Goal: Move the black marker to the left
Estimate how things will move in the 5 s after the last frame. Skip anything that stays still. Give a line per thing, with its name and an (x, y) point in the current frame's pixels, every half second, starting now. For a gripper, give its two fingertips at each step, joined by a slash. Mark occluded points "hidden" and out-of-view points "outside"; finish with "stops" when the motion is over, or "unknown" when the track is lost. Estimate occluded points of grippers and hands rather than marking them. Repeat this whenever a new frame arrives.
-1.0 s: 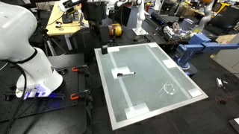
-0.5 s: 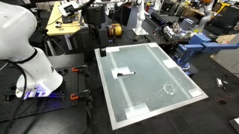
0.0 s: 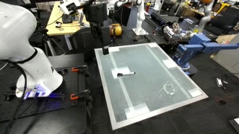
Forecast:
black and white marker: (126, 74) (126, 74) (126, 74) (126, 74) (126, 74) (126, 74) (126, 74) (126, 74) (129, 72) (134, 67) (139, 60)
gripper: (107, 53)/(99, 47) (114, 51)/(105, 44) (117, 54)/(109, 46) (121, 61)/(114, 53) (125, 68)/(120, 60) (130, 76)/(126, 67) (133, 78)/(129, 70) (132, 77)/(130, 73) (132, 74)/(131, 73) (142, 66)/(141, 65) (150, 54)/(148, 52)

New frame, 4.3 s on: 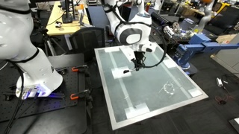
black and white marker: (132, 70) (137, 62) (142, 55) (147, 49) (148, 47) (146, 45) (143, 46) (142, 48) (141, 51) stops
gripper: (138, 70)/(137, 69) (148, 58)/(147, 56) (151, 49)/(149, 47) (151, 49)/(150, 48) (157, 45)/(156, 44) (152, 45)/(151, 43) (148, 47)/(147, 46) (146, 49)/(146, 48) (147, 50)/(146, 48) (149, 49)/(147, 43) (151, 41)/(149, 35)

